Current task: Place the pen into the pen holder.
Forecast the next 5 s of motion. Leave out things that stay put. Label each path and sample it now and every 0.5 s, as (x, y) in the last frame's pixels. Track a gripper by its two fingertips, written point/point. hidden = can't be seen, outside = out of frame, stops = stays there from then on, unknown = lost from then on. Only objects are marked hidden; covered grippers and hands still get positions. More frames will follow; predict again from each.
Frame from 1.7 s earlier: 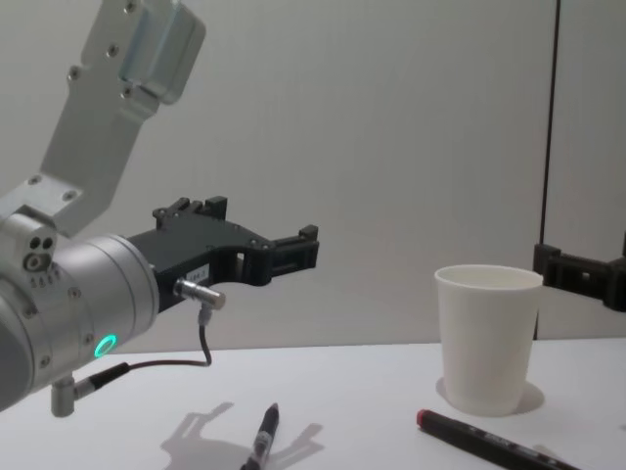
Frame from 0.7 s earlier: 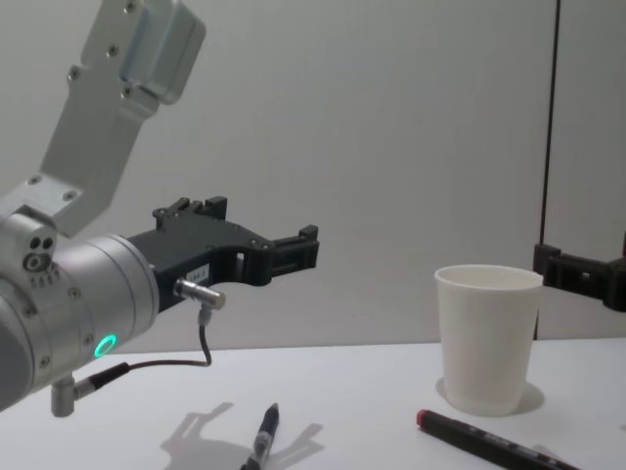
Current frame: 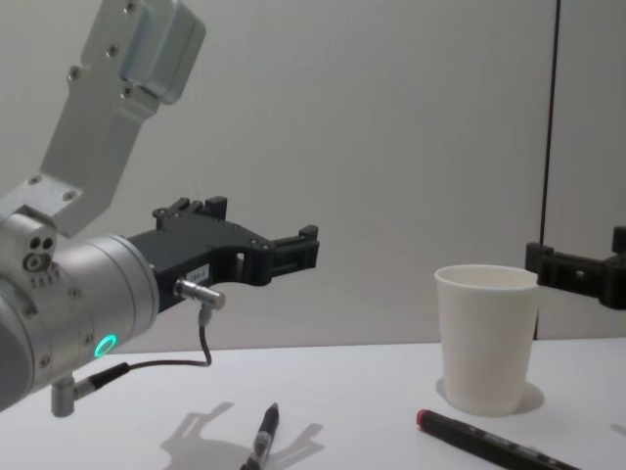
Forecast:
right gripper: (533, 259)/(620, 241) (545, 289)/(622, 270) (557, 318)/(624, 298) (569, 348)/(624, 327) (543, 380)/(607, 349) (516, 413)/(588, 371) (493, 440)/(566, 393) (474, 457)/(547, 411) (464, 466)/(536, 423) (460, 468)/(532, 428) (459, 468)/(529, 431)

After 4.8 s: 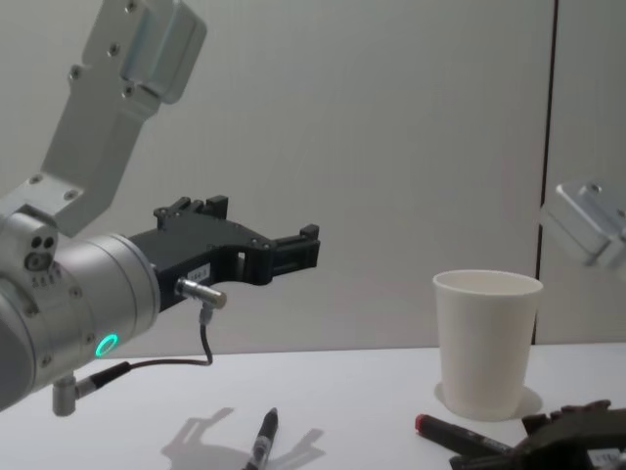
black marker with red ends: (505, 452) (505, 452) (505, 452) (505, 452) (505, 452) (505, 452) (505, 452) (506, 452) (507, 452) (475, 406) (481, 322)
right gripper: (459, 468)/(531, 430) (459, 468)/(527, 431) (459, 467)/(522, 433) (459, 466)/(517, 435) (462, 461)/(515, 436) (469, 456)/(515, 436) (475, 452)/(512, 435) (477, 447)/(507, 434) (480, 442)/(502, 433) (440, 396)/(463, 385) (448, 306)/(471, 296)

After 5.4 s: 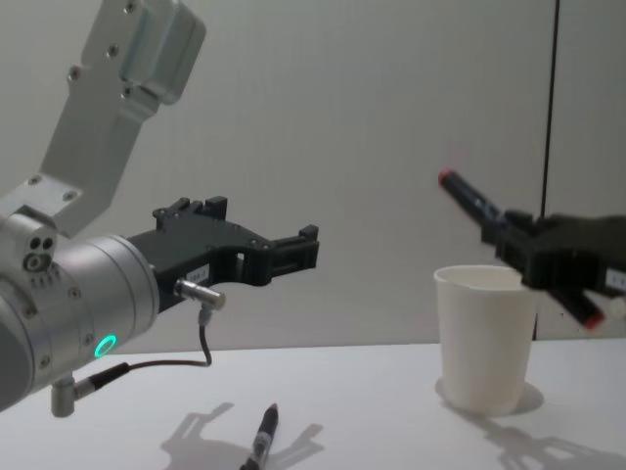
black marker with red ends: (520, 250) (525, 185) (504, 181) (483, 176) (476, 179) (475, 174) (469, 187) (461, 199) (456, 206) (493, 279) (512, 315)
right gripper: (490, 233)/(515, 223) (499, 171)/(525, 162) (480, 168)/(505, 159) (461, 164)/(485, 156) (455, 164)/(478, 155) (455, 161)/(478, 152) (447, 174)/(470, 165) (440, 187)/(462, 177) (434, 194)/(456, 185) (419, 204)/(464, 181) (406, 211)/(474, 177)

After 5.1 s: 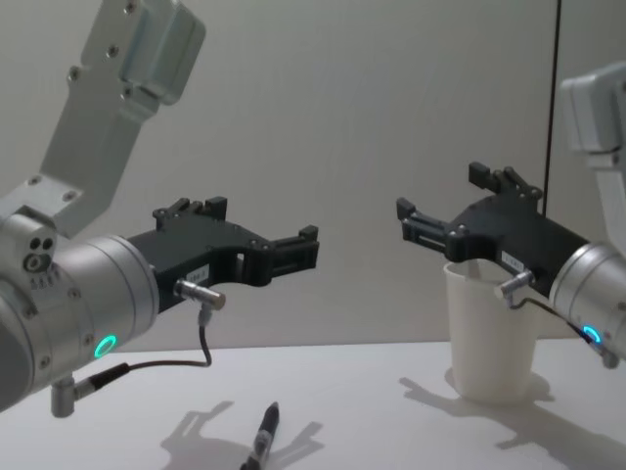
left gripper: (219, 211)/(311, 243) (219, 211)/(311, 243) (219, 211)/(311, 243) (219, 211)/(311, 243) (219, 211)/(311, 243) (219, 211)/(311, 243) (217, 219)/(309, 249) (215, 227)/(307, 255) (215, 253)/(308, 281) (218, 307)/(314, 336) (221, 360)/(320, 391)
right gripper: (404, 212)/(476, 176) (413, 181)/(489, 150) (429, 182)/(508, 153) (479, 207)/(562, 185) (520, 236)/(607, 219) (541, 261)/(624, 245) stops

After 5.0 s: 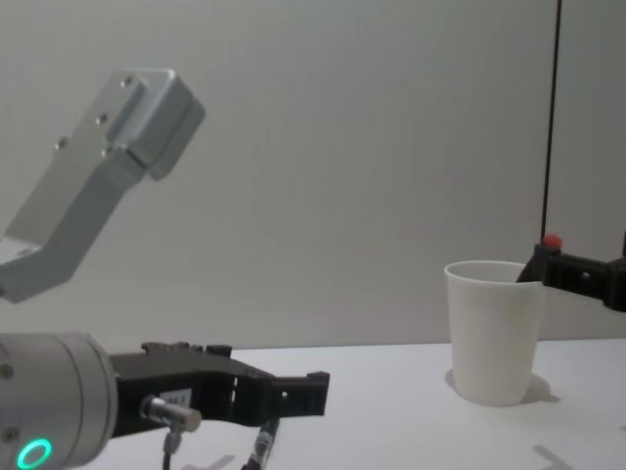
left gripper: (221, 360)/(320, 391) (224, 387)/(324, 411) (217, 396)/(319, 421) (210, 406)/(315, 430) (206, 415)/(312, 440) (207, 424)/(314, 450) (208, 434)/(315, 460) (207, 440)/(315, 465) (206, 445)/(314, 468) (207, 448)/(312, 468) (211, 450)/(306, 468)

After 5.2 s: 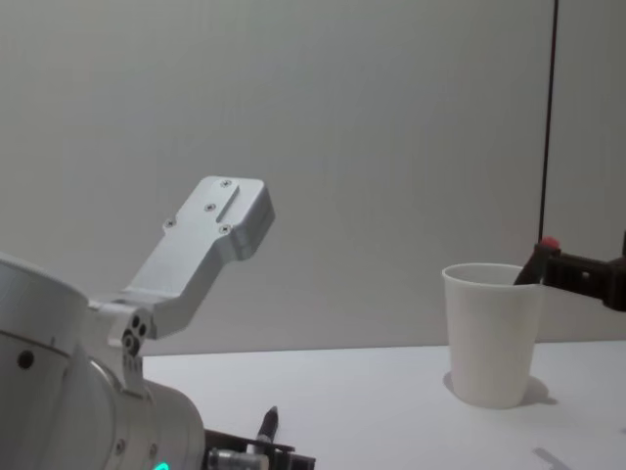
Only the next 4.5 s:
black ballpoint pen: (258, 453) (258, 453) (258, 453) (261, 454) (264, 455) (248, 427) (219, 346) (216, 258) (239, 184) (307, 157)
left gripper: (213, 450)/(303, 468) (219, 452)/(297, 468) (229, 454)/(290, 468) (248, 457)/(282, 466) (256, 458)/(276, 464) (243, 429)/(262, 434) (216, 350)/(234, 354) (207, 266)/(225, 270) (225, 192)/(244, 197) (291, 166)/(311, 170)

